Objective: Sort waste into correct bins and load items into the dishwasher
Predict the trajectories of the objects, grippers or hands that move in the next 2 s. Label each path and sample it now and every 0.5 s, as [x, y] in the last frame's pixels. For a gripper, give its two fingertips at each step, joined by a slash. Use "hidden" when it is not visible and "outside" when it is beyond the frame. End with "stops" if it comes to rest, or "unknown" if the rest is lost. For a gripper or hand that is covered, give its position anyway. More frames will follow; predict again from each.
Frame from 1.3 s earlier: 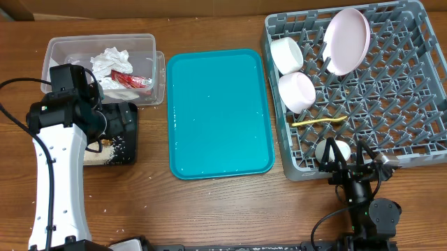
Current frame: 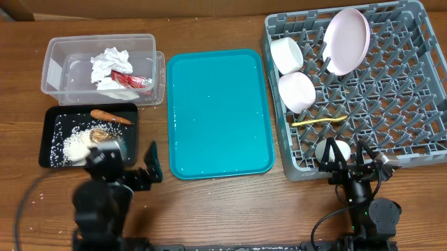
robot's left gripper: [116, 147]/[154, 144] [125, 150]/[161, 149] stops

